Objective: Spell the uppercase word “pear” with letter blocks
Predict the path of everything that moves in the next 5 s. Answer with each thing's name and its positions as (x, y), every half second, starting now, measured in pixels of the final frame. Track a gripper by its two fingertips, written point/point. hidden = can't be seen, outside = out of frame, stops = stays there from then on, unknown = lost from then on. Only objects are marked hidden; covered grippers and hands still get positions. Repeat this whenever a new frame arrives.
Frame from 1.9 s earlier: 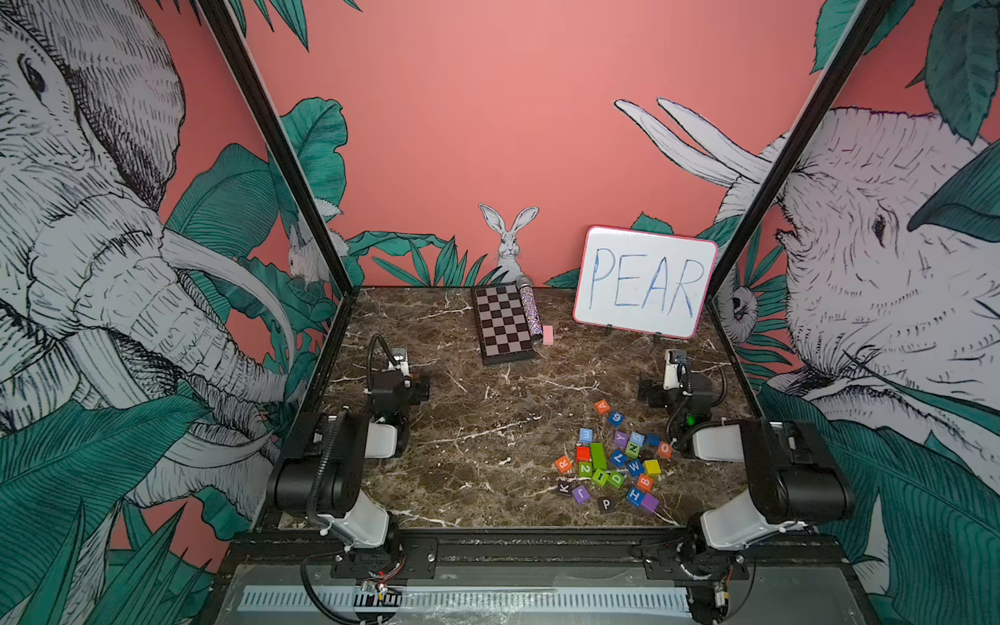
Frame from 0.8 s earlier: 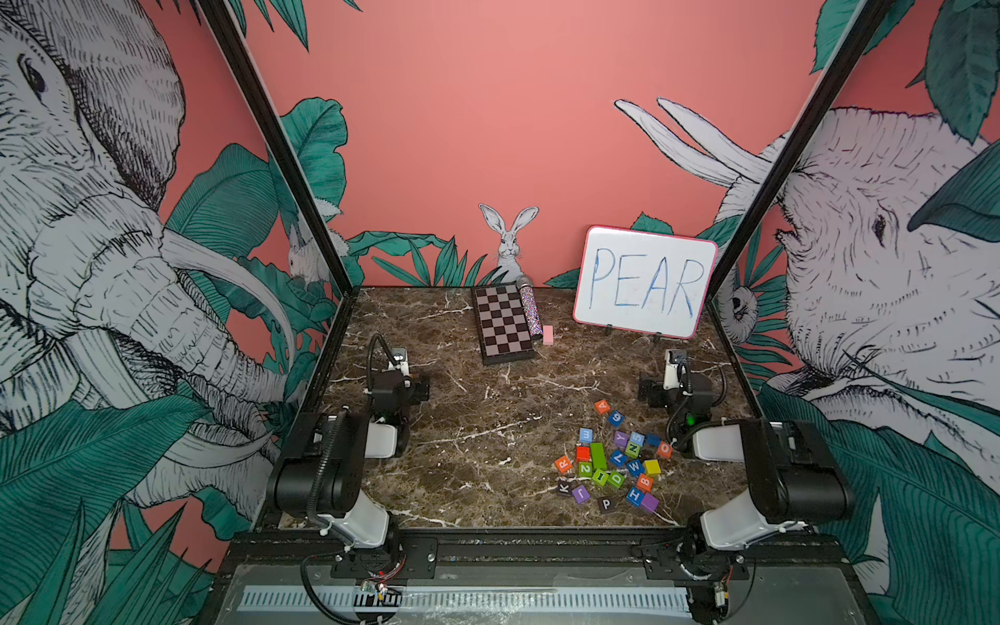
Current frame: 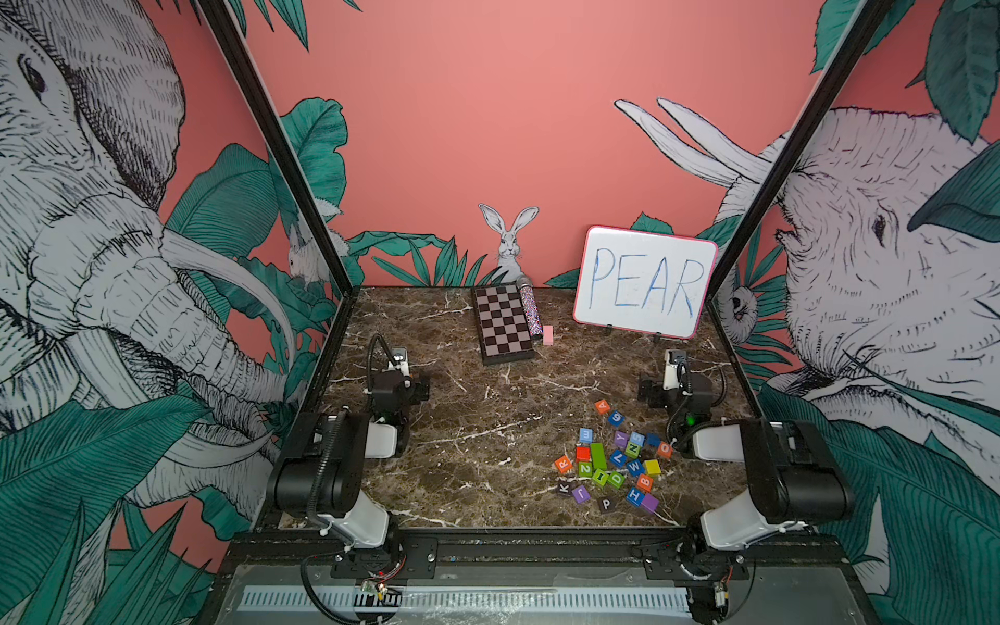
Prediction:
robot's left gripper: (382, 371)/(420, 372) (377, 360)/(416, 360) (417, 355)/(456, 358) (477, 381)/(511, 395) (499, 386)/(532, 402) (502, 385)/(535, 402) (512, 401)/(545, 419) (508, 422)/(542, 441) stops
robot's right gripper: (641, 374)/(676, 375) (641, 364)/(678, 364) (625, 370)/(659, 370) (595, 416)/(623, 414) (601, 435)/(624, 437) (606, 440)/(628, 442) (605, 479)/(627, 481) (598, 508)/(619, 507) (599, 509)/(618, 508) (598, 508)/(612, 507) (602, 499)/(614, 499)

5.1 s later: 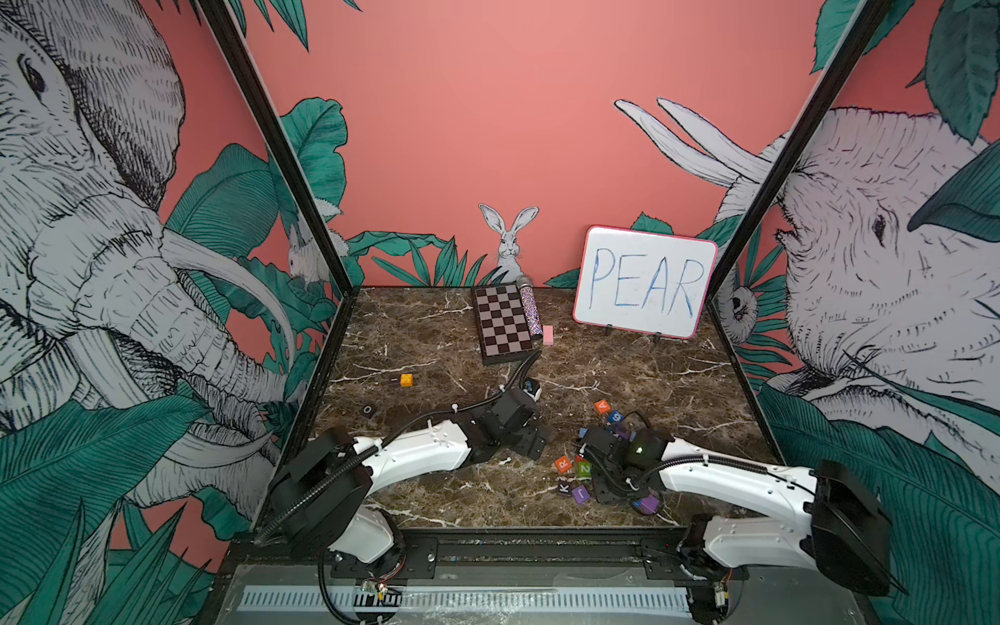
robot's left gripper: (511, 416)/(545, 435) (527, 383)/(561, 398) (541, 372)/(573, 387) (540, 368)/(572, 382) (535, 370)/(567, 383) (534, 365)/(566, 377) (533, 370)/(564, 381) stops
robot's right gripper: (601, 492)/(614, 491) (602, 448)/(613, 448) (604, 414)/(615, 416) (602, 397)/(612, 400) (603, 385)/(612, 387) (601, 367)/(610, 369) (591, 352)/(600, 355) stops

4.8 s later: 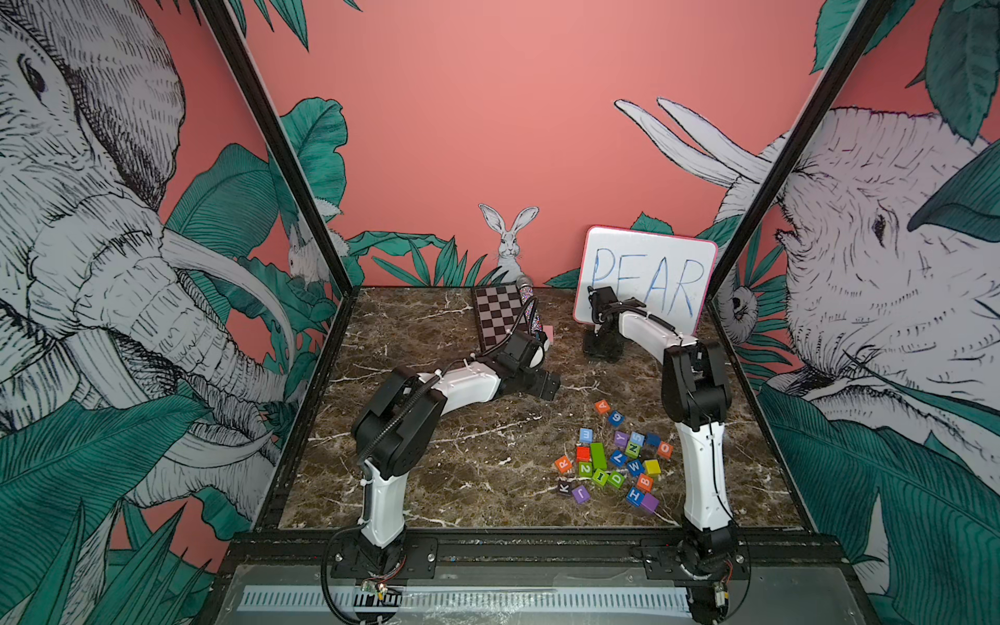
light blue letter E block: (586, 436) (586, 436) (586, 436) (586, 436) (586, 436) (587, 437) (583, 434) (573, 425) (567, 420) hidden hidden
robot's left gripper: (528, 375)/(560, 386) (524, 379)/(557, 388) (530, 394)/(562, 403) (534, 400)/(565, 410) (528, 407)/(560, 418) (526, 408)/(558, 418) (524, 410)/(556, 420) (518, 411)/(550, 421) stops
robot's right gripper: (586, 355)/(601, 358) (590, 353)/(607, 357) (603, 405)/(622, 408) (607, 416)/(626, 417) (580, 426)/(598, 427) (576, 438)/(594, 439) (576, 434)/(590, 435) (567, 421)/(576, 421) (560, 423)/(576, 420) (567, 428)/(587, 423) (579, 426)/(597, 420)

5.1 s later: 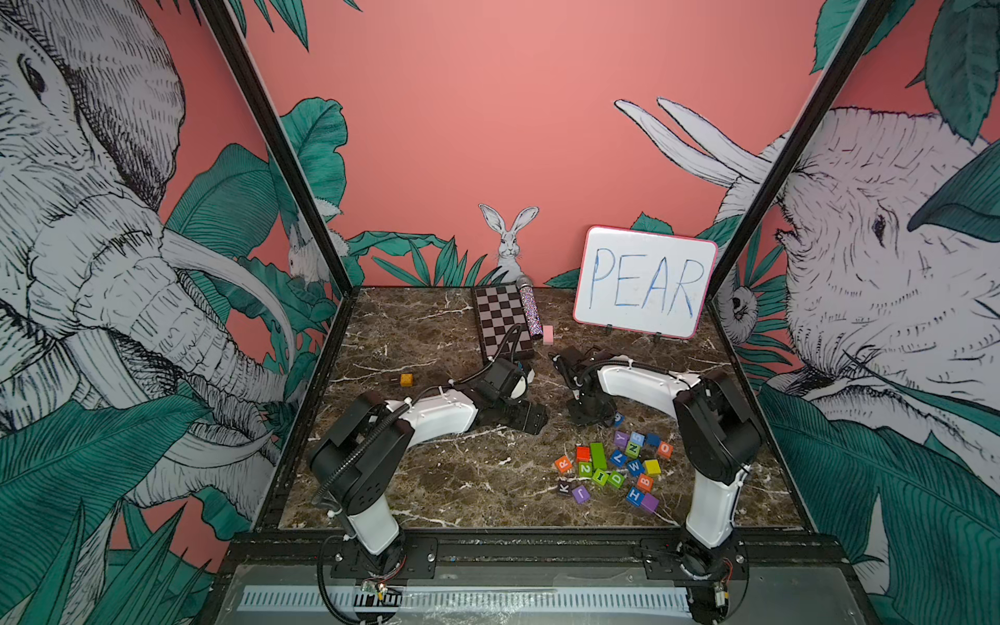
robot's left gripper: (515, 411)/(547, 421) (515, 412)/(547, 421) (515, 412)/(547, 421) (513, 414)/(546, 423) (542, 409)/(570, 417) (542, 402)/(569, 409) (541, 402)/(569, 408) (536, 406)/(564, 412) stops
robot's right gripper: (580, 425)/(598, 419) (587, 416)/(603, 409) (587, 400)/(603, 394) (581, 390)/(598, 388) (578, 432)/(594, 436) (575, 413)/(589, 417) (572, 402)/(586, 406) (565, 393)/(582, 396) (571, 392)/(587, 392) stops

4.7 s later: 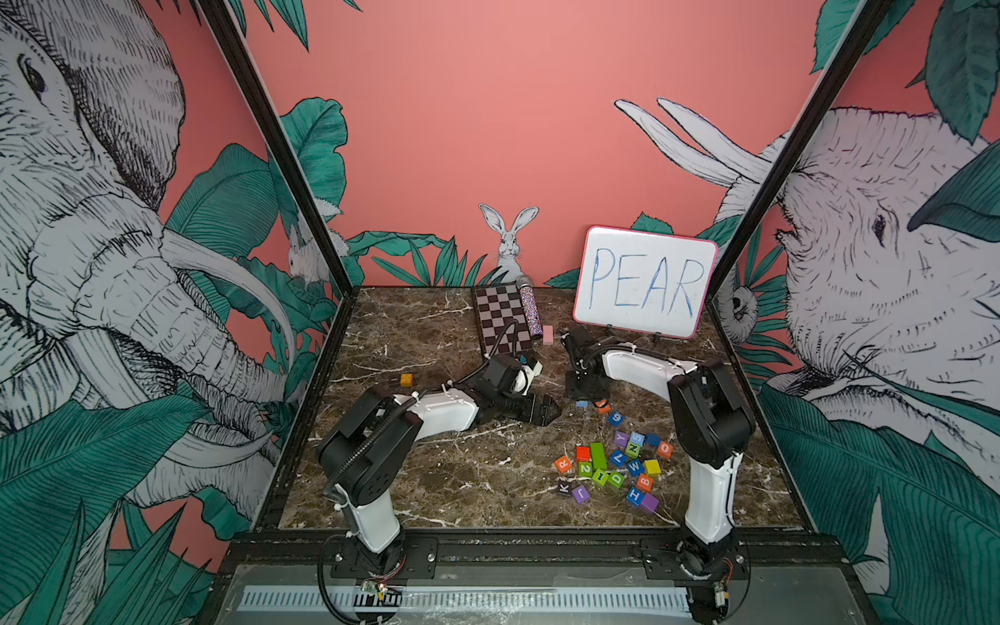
light blue letter E block: (581, 402) (602, 378) (618, 359) stops
robot's left gripper: (532, 407)/(561, 413) (545, 385)/(573, 392) (560, 373)/(588, 378) (566, 365)/(594, 368) (566, 364)/(594, 367) (563, 369)/(591, 372) (561, 372)/(589, 375) stops
robot's right gripper: (574, 396)/(584, 397) (591, 377)/(600, 378) (611, 354)/(620, 356) (610, 351)/(620, 352) (608, 353)/(617, 355) (607, 355)/(617, 357) (606, 352)/(616, 355) stops

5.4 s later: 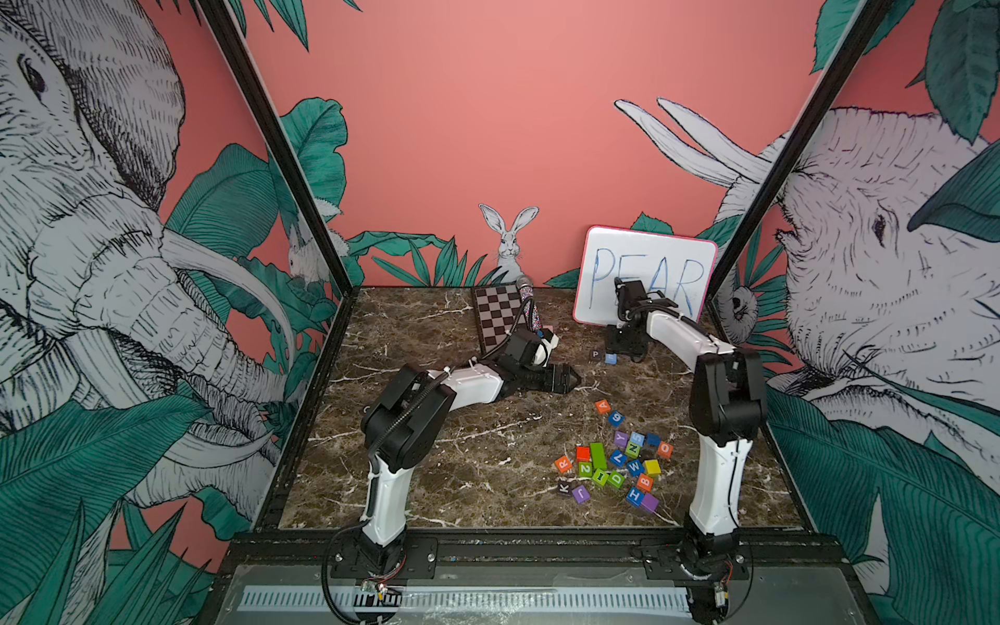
robot's left gripper: (554, 379)/(582, 382) (562, 392)/(590, 397) (559, 395)/(588, 400) (559, 395)/(588, 400) (555, 397)/(583, 402) (550, 406)/(578, 410) stops
robot's right gripper: (606, 349)/(621, 351) (611, 402)/(627, 404) (611, 403)/(627, 405) (608, 406)/(625, 407) (603, 411)/(619, 411) (592, 413)/(611, 408) (592, 409)/(611, 403) (584, 400)/(602, 394) (578, 401)/(595, 395) (574, 398)/(586, 394) (578, 396)/(583, 395)

